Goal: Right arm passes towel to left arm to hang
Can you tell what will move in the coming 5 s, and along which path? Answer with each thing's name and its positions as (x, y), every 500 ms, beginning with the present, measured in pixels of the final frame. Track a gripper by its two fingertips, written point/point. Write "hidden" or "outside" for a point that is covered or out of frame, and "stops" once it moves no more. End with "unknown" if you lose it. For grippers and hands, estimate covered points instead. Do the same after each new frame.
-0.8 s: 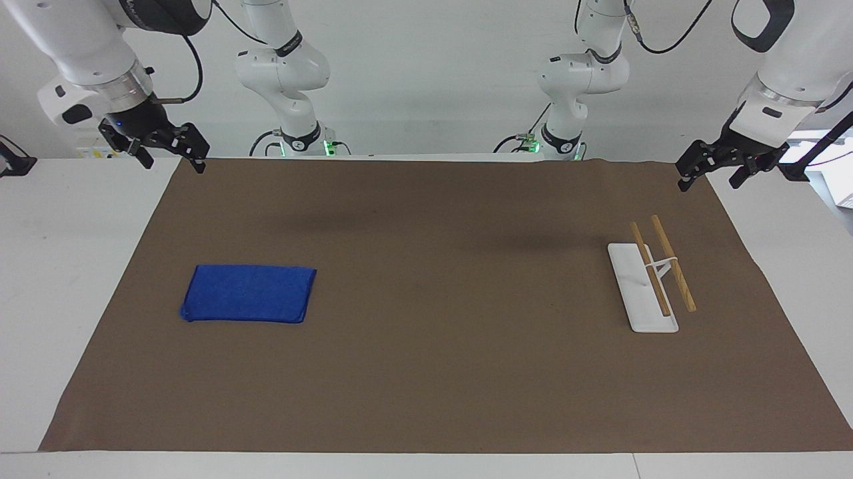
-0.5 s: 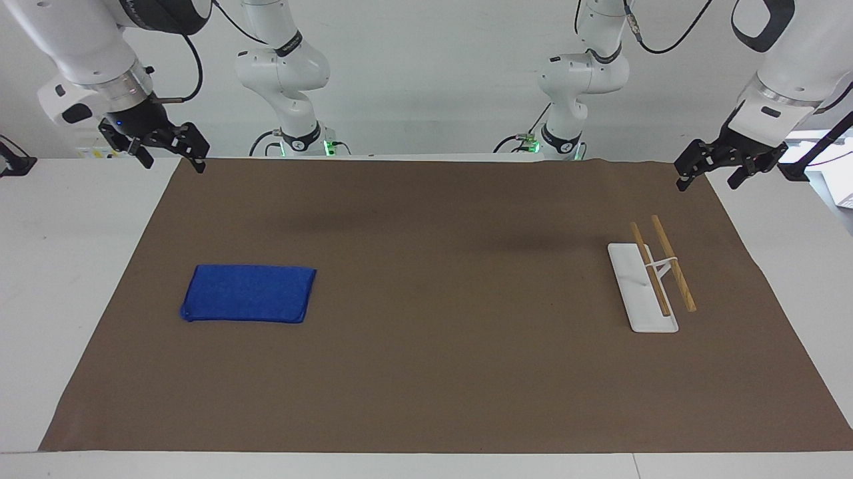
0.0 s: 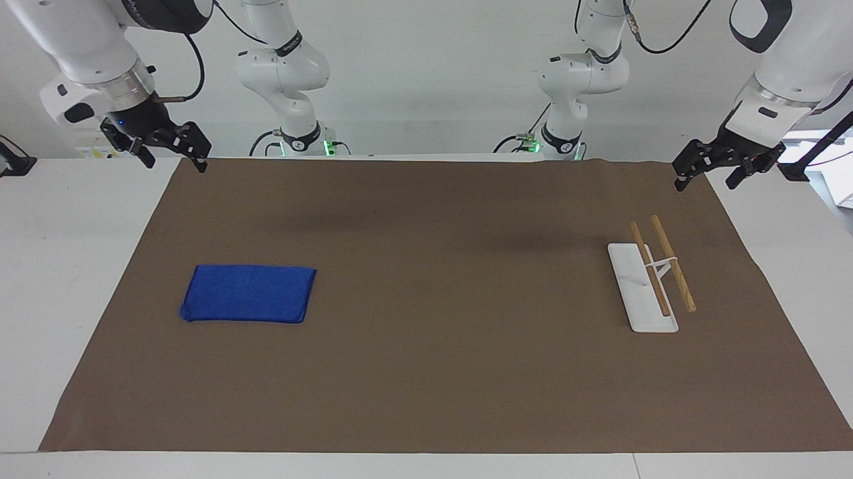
blue towel: (249, 293) (249, 293) (249, 293) (249, 293) (249, 293) (249, 293) (248, 293) (276, 290) (354, 267) (438, 244) (493, 231)
robot's right gripper: (154, 164)/(202, 168) (153, 172)/(202, 175) (201, 246)/(243, 248) (230, 278)/(261, 279) (239, 290)/(264, 289) (245, 289)/(262, 288) (251, 289)/(255, 289) (260, 277)/(262, 277) (347, 256)/(348, 256) (436, 232)/(437, 233) (503, 213)/(504, 214)

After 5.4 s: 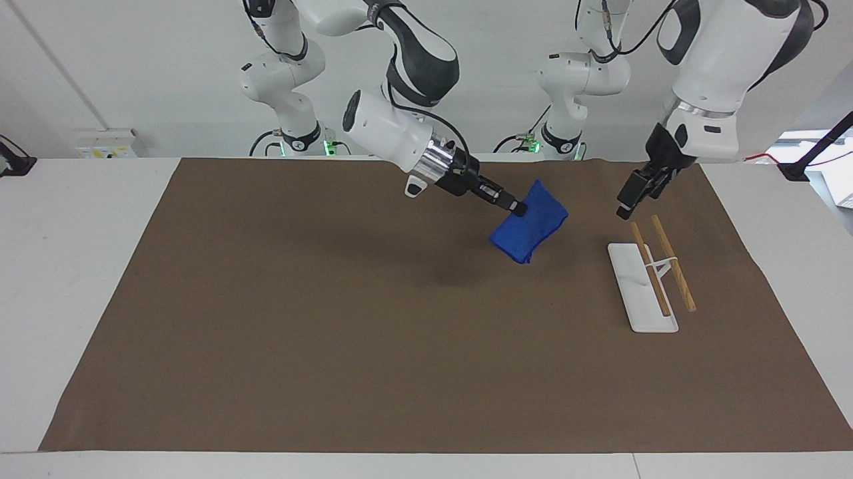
blue towel: (529, 224) (530, 222) (529, 223) (528, 225) (527, 227) (580, 253) (642, 267) (667, 276) (670, 281) stops
robot's left gripper: (617, 220)/(639, 198) (583, 234)/(589, 208) (563, 226)/(567, 204) (559, 216)/(559, 215) (558, 216)/(559, 215) (608, 225)/(609, 224) (720, 243)/(720, 242) (745, 263)/(745, 263) (756, 272)/(756, 272) (717, 281)/(729, 264) (749, 254)/(766, 231)
robot's right gripper: (524, 211)/(525, 211) (526, 211)/(527, 212) (526, 212)/(527, 212) (526, 212)/(526, 213) (524, 211)/(528, 214) (474, 235)/(504, 233) (333, 280)/(374, 273) (247, 230)/(296, 229) (196, 158)/(249, 162) (172, 149)/(225, 154) (154, 159)/(205, 164)

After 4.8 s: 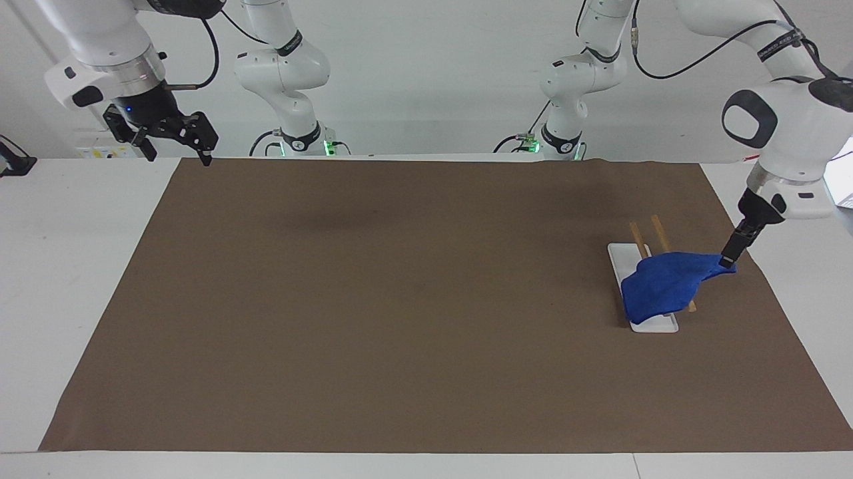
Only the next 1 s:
robot's left gripper: (727, 265)/(744, 242) (742, 235)/(767, 215) (687, 210)/(728, 198)

